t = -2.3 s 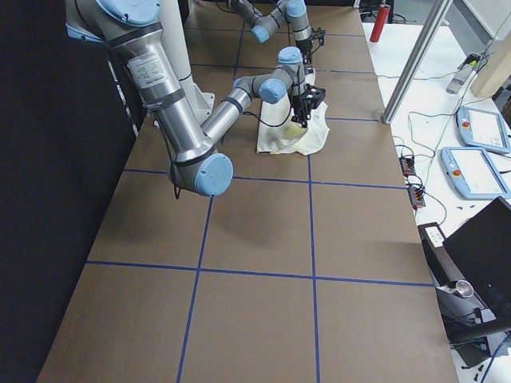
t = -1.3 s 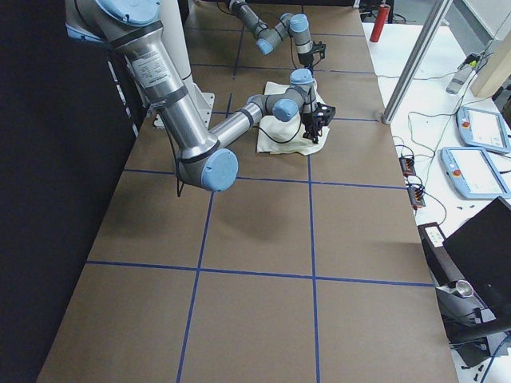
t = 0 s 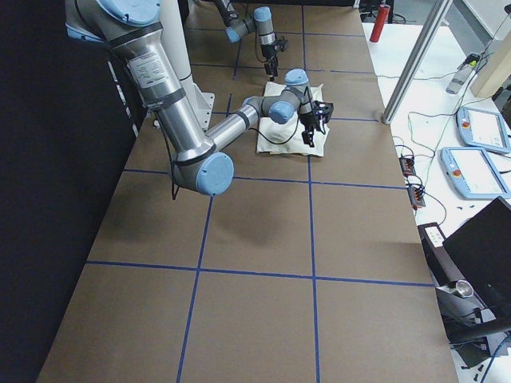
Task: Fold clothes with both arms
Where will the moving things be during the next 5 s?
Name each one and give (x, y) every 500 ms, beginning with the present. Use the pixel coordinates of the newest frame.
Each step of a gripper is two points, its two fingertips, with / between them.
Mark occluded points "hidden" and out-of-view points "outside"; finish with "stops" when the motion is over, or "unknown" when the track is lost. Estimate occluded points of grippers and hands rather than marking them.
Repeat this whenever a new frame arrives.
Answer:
cream shirt: (293, 117) (293, 117) (293, 117) (293, 117) (293, 117) (297, 113) (303, 105) (310, 101) (316, 101) stops
robot's left gripper: (278, 75)/(273, 80) (275, 80)/(272, 83) (274, 83)/(272, 86) (271, 85)/(270, 87) (268, 86)/(267, 88) (269, 86)/(268, 86) (291, 73)/(291, 73) (324, 70)/(324, 70) (348, 75)/(348, 75) (349, 69)/(347, 73) (341, 59)/(336, 68)
robot's right gripper: (319, 132)/(313, 147) (319, 132)/(313, 147) (319, 133)/(313, 148) (319, 133)/(313, 148) (319, 134)/(312, 149) (319, 134)/(312, 148) (319, 133)/(312, 148) (319, 132)/(312, 147) (318, 129)/(312, 144) (317, 125)/(310, 140) (315, 116)/(307, 127)

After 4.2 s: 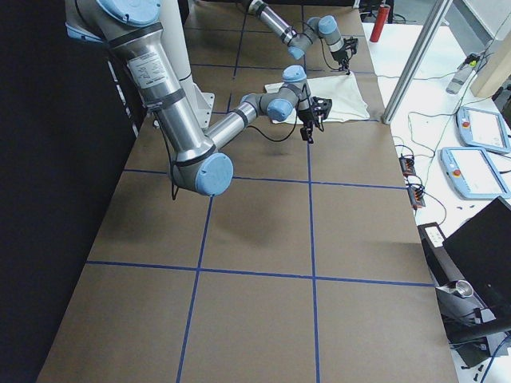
cream shirt: (319, 101) (319, 101) (319, 101) (319, 101) (319, 101) (319, 101) (316, 104) (309, 110) (304, 116) stops
robot's left gripper: (349, 74)/(349, 75) (345, 63)/(341, 71) (340, 59)/(335, 67) (340, 59)/(334, 67) (340, 59)/(334, 67) (339, 59)/(334, 67) (339, 59)/(333, 68) (335, 59)/(329, 67) (334, 60)/(328, 68) (323, 65)/(318, 70) (296, 71)/(293, 74)
robot's right gripper: (318, 128)/(312, 143) (315, 121)/(308, 135) (315, 118)/(310, 125) (312, 118)/(307, 125) (307, 119)/(302, 126) (305, 121)/(303, 125) (303, 121)/(303, 122) (293, 128)/(292, 128) (282, 135)/(282, 136) (283, 119)/(275, 132) (280, 113)/(271, 130)

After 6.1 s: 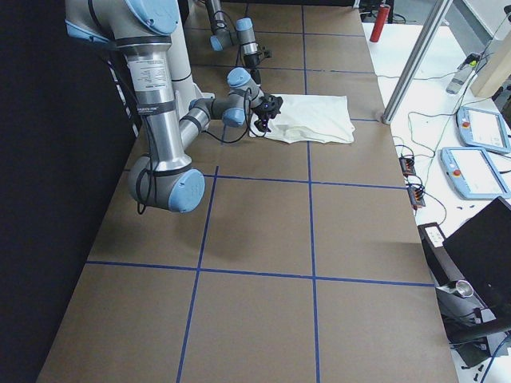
robot's right gripper: (280, 114)/(271, 131) (280, 115)/(271, 131) (280, 115)/(271, 132) (280, 115)/(271, 132) (280, 115)/(271, 132) (280, 116)/(271, 132) (279, 116)/(270, 132) (270, 114)/(260, 125) (261, 118)/(249, 127) stops

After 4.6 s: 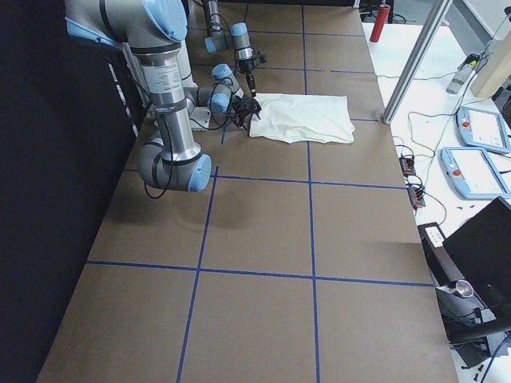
cream shirt: (303, 117) (303, 117) (303, 117) (301, 116) (288, 114) (274, 112) (265, 110) (270, 112) (274, 114) (277, 116) (279, 117)
robot's left gripper: (255, 97)/(255, 97) (255, 97)/(255, 97) (255, 97)/(255, 97) (255, 97)/(255, 97) (253, 90)/(253, 90) (246, 70)/(246, 70) (242, 61)/(242, 61) (264, 64)/(264, 64) (288, 74)/(288, 74) (300, 88)/(300, 88) (305, 94)/(305, 95)
robot's right gripper: (259, 120)/(247, 129) (262, 119)/(250, 129) (263, 121)/(254, 128) (260, 124)/(260, 124) (260, 117)/(260, 118) (243, 101)/(243, 101) (239, 98)/(239, 98) (256, 105)/(255, 105) (272, 112)/(272, 112) (289, 123)/(289, 123) (296, 133)/(296, 134)

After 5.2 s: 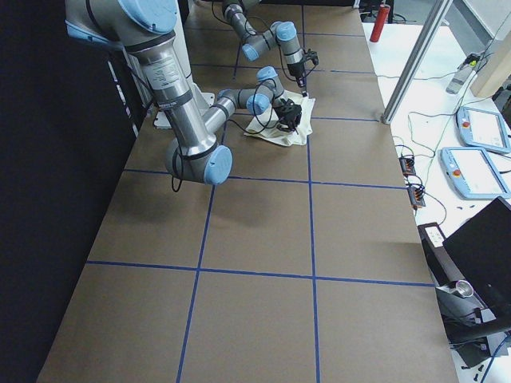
robot's left gripper: (306, 96)/(306, 97) (306, 97)/(306, 98) (305, 90)/(303, 96) (299, 88)/(291, 92) (297, 89)/(283, 91) (295, 93)/(281, 96) (291, 97)/(277, 98) (284, 98)/(275, 99) (279, 97)/(275, 97) (273, 92)/(273, 92) (267, 91)/(267, 91)
robot's right gripper: (297, 135)/(297, 135) (301, 134)/(296, 138) (310, 121)/(297, 134) stops

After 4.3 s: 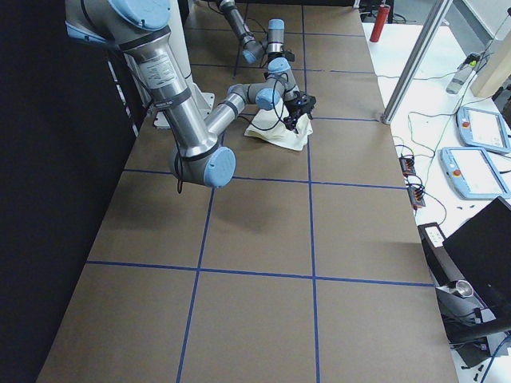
robot's left gripper: (275, 93)/(273, 93) (269, 90)/(269, 90) (263, 90)/(263, 90) (262, 90)/(262, 90) (263, 91)/(263, 91) (264, 91)/(264, 91) (271, 88)/(267, 84) (273, 85)/(269, 79) (268, 90)/(265, 84) (263, 94)/(261, 90) (264, 94)/(261, 91)

